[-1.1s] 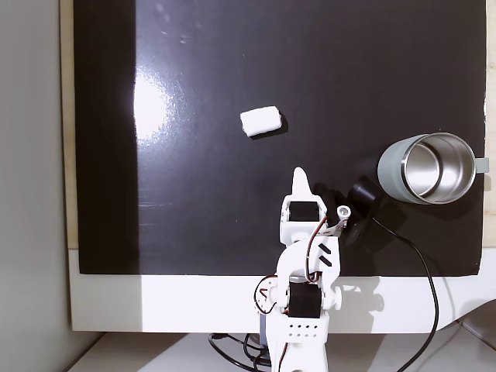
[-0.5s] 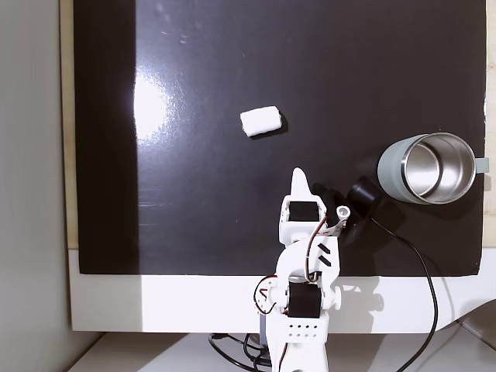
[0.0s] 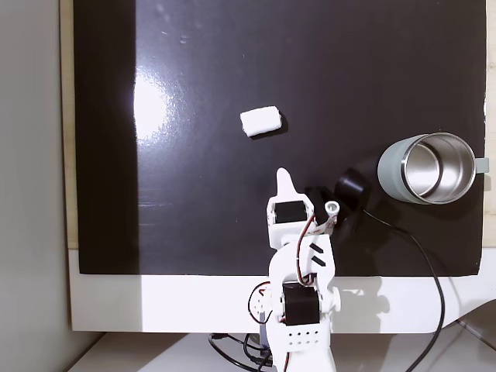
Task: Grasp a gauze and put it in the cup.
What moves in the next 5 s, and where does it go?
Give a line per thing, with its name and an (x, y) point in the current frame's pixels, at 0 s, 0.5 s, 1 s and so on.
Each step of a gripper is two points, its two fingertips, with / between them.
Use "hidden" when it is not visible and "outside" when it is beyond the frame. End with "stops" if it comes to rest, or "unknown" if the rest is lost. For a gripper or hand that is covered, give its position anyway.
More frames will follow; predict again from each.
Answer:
white gauze roll: (261, 122) (261, 122) (261, 122) hidden hidden hidden hidden hidden hidden (455, 168) (457, 162)
gripper: (285, 169)/(285, 169) (269, 144)/(269, 143) (268, 148)/(270, 118) (263, 143)/(263, 112) (261, 136)/(261, 107) (258, 136)/(258, 127) (258, 135)/(258, 128) (316, 136)/(318, 129) (404, 163)/(410, 156) (454, 177)/(461, 172) (459, 172)/(465, 167)

